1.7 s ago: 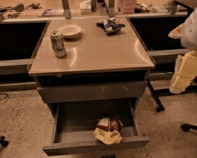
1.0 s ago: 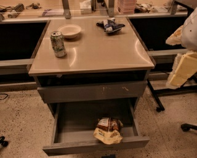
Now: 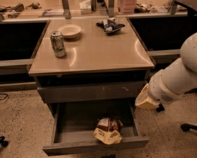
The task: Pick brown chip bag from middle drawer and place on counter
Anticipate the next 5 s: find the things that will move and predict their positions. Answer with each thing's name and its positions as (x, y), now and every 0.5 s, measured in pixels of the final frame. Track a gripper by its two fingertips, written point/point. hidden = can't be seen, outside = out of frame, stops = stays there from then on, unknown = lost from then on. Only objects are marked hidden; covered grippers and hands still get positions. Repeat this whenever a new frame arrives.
robot gripper with yellow fingers: (136, 102)/(136, 105) (135, 103)/(135, 107) (134, 113)/(134, 117) (132, 125)/(132, 128) (127, 132)/(127, 135) (125, 129)/(126, 142) (123, 127)/(124, 148) (119, 121)/(120, 150) (115, 122)/(115, 147) (114, 123)/(115, 146) (113, 124)/(114, 145)

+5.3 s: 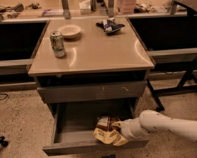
brown chip bag: (108, 130) (108, 128) (106, 128) (101, 126) (96, 122) (92, 114) (88, 107) (87, 104) (83, 95) (79, 74) (73, 56)
robot gripper with yellow fingers: (112, 124)/(114, 144) (112, 128)/(113, 139) (110, 128)/(111, 135) (104, 123)/(105, 128) (99, 114)/(100, 118) (94, 106)/(95, 110) (90, 98)/(92, 103) (89, 95)/(90, 99) (85, 84)/(87, 89) (79, 60)/(81, 66) (73, 38)/(75, 44)

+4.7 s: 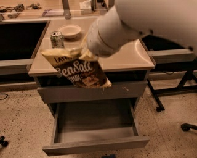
brown chip bag: (78, 67) (71, 51) (66, 39) (61, 29) (67, 17) (80, 9) (90, 13) (93, 15) (93, 18) (95, 21) (99, 27)
robot gripper with yellow fingers: (78, 52)/(79, 58) (71, 31)/(73, 38) (65, 16)/(67, 24) (60, 5)/(62, 13) outside outside outside (95, 0)/(96, 0) (95, 0)/(96, 1) (98, 3)/(100, 6) (102, 10)/(104, 15)

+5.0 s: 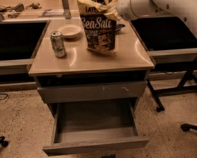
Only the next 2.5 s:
brown chip bag: (99, 27) (99, 29) (99, 31) (99, 31) (97, 35) (95, 39)
robot gripper with yellow fingers: (102, 10)/(104, 15) (103, 16)/(103, 20) (103, 21)/(103, 26) (103, 21)/(103, 26) (110, 12)/(102, 34) (117, 4)/(101, 42)

